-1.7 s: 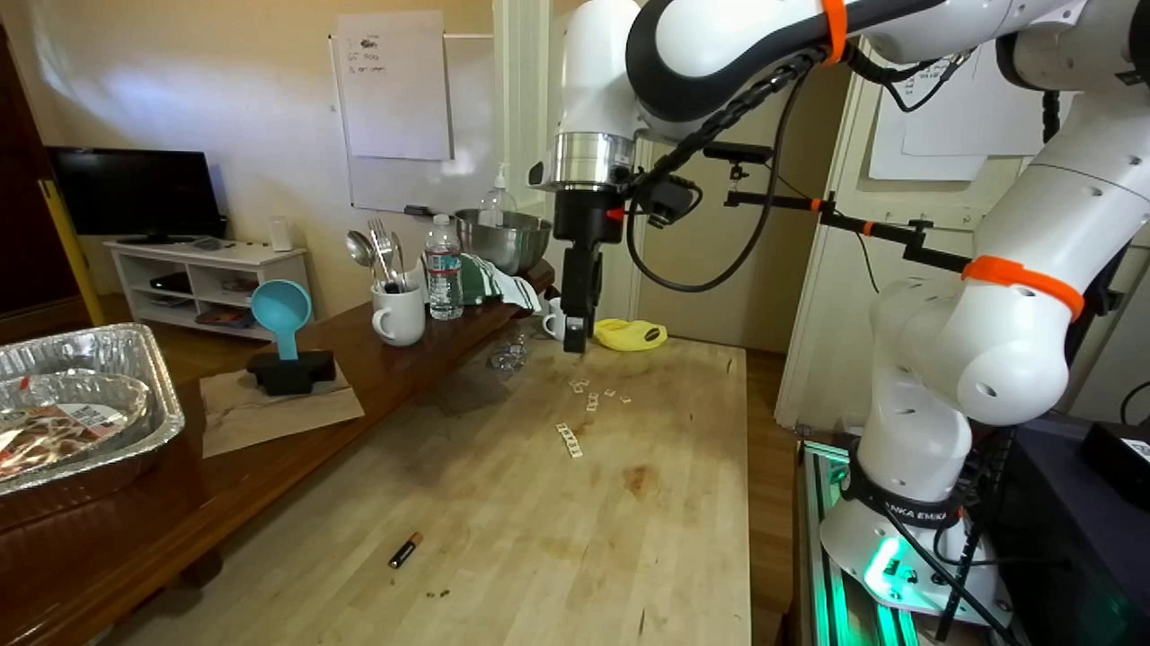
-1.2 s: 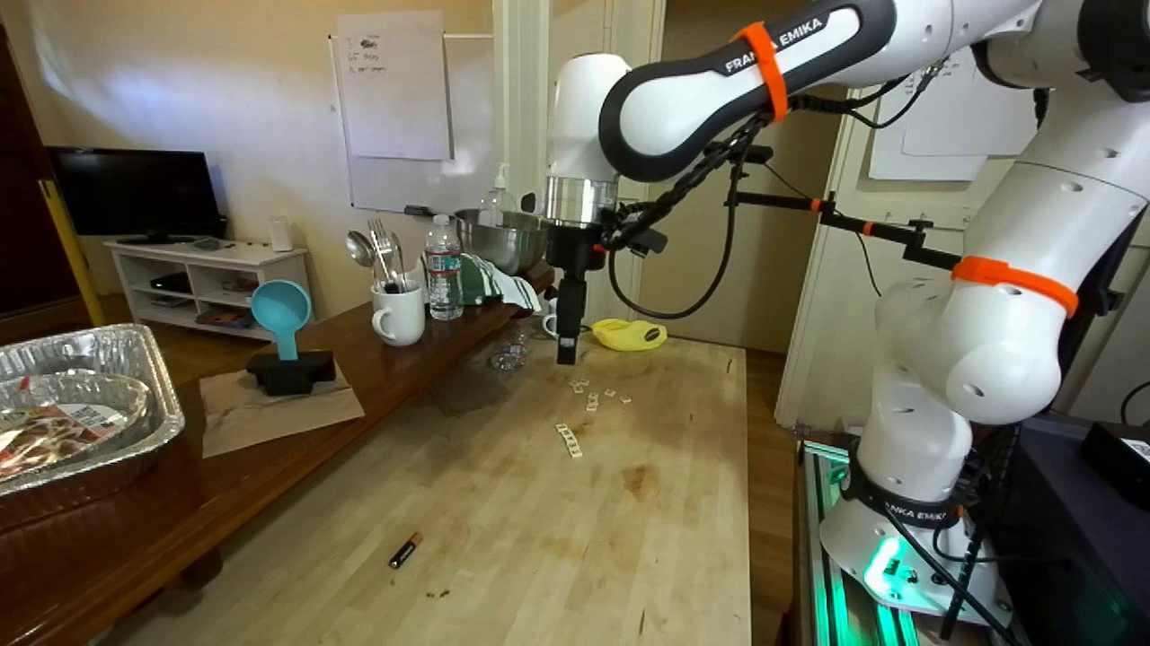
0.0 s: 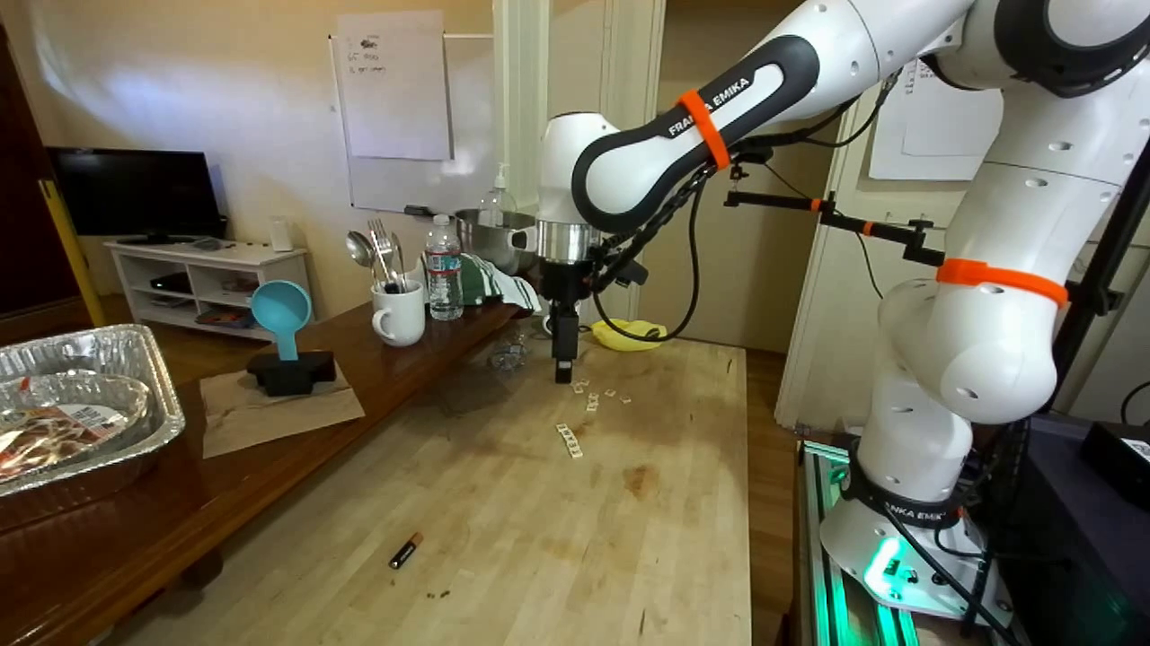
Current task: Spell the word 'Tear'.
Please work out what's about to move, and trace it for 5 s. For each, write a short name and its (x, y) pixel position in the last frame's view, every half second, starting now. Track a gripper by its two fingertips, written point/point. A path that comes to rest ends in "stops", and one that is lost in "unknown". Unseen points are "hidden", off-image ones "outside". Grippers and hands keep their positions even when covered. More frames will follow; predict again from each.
gripper: (559, 358)/(564, 381) (547, 368)/(553, 394) (552, 390)/(560, 411) (561, 410)/(563, 415) (565, 419)/(565, 420) (569, 424)/(569, 425) (569, 429)/(569, 429) (566, 429)/(566, 429) (563, 422)/(563, 422) (559, 411)/(559, 411) (552, 400)/(552, 400)

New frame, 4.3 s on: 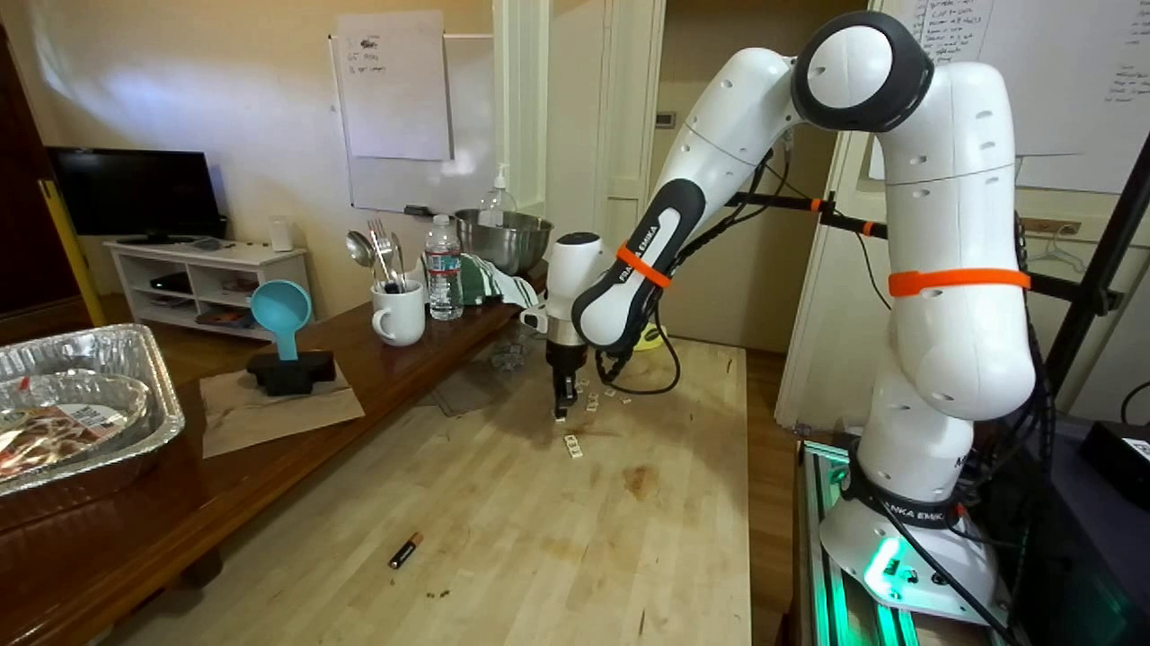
gripper: (561, 415)/(561, 415) (556, 407)/(556, 408) (550, 379)/(550, 379) (573, 364)/(573, 364) (587, 371)/(587, 371) (586, 374)/(586, 374) (583, 377)/(582, 377) stops

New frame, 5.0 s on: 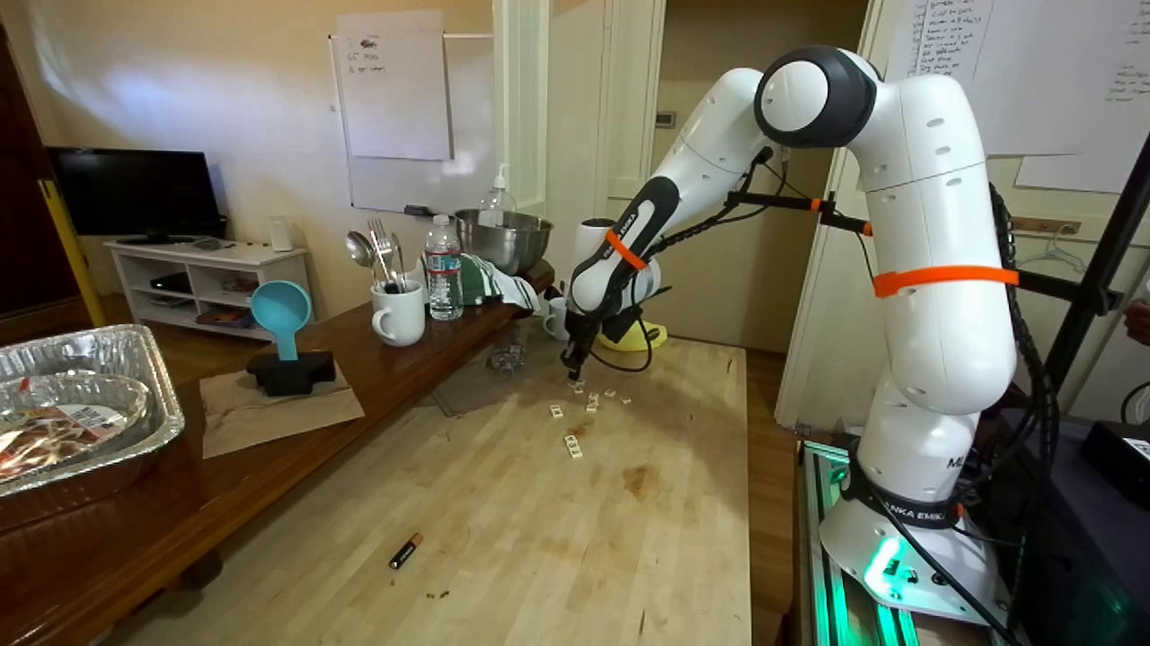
small cream letter tile: (580, 382) (580, 382) (580, 382) (575, 380) (566, 379) (554, 383) (542, 391) (539, 402) (540, 414) (549, 426) (557, 432)
gripper: (574, 378)/(574, 378) (577, 379)/(577, 379) (578, 379)/(578, 379) (572, 377)/(572, 377) (563, 376)/(563, 377) (552, 379)/(551, 379) (539, 386)/(539, 387) (531, 396)/(530, 396) (537, 411)/(537, 411) (544, 422)/(543, 423) (552, 428)/(552, 429)

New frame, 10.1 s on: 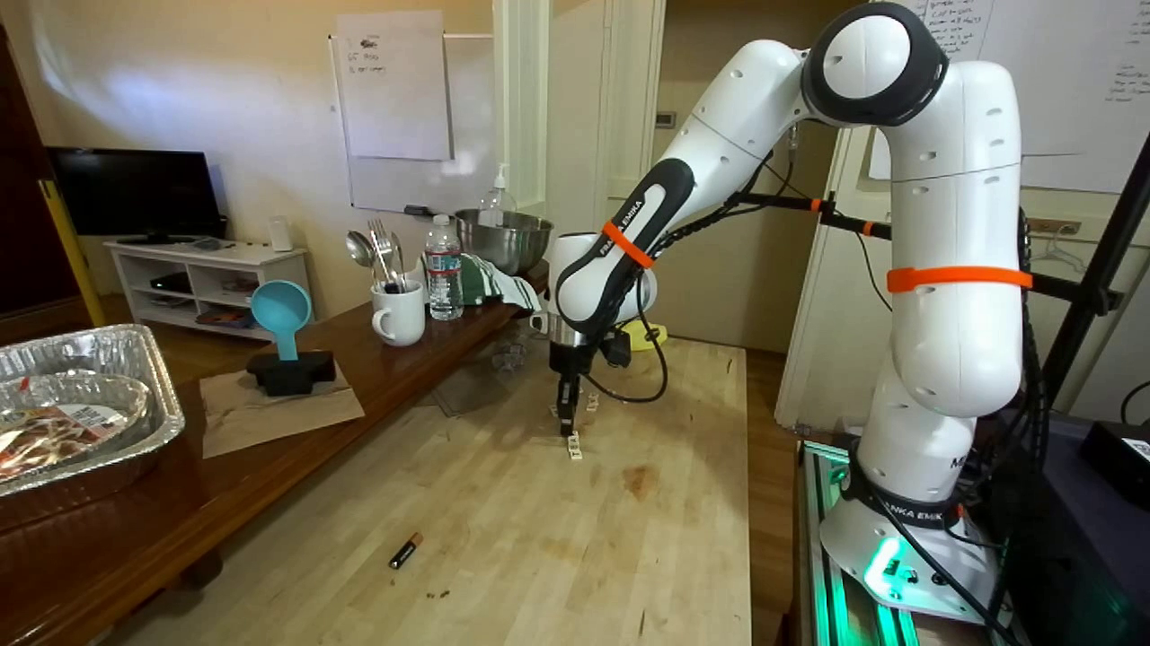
small cream letter tile: (557, 415) (557, 415) (557, 415) (557, 415) (557, 415) (557, 415) (559, 408) (559, 396) stops
gripper: (568, 433)/(567, 433) (568, 434)/(568, 434) (565, 426)/(565, 426) (560, 406)/(560, 406) (554, 403)/(554, 403) (557, 410)/(557, 410) (558, 405)/(558, 406) (559, 392)/(559, 392) (562, 383)/(562, 383) (549, 376)/(549, 376) (547, 394)/(547, 394)

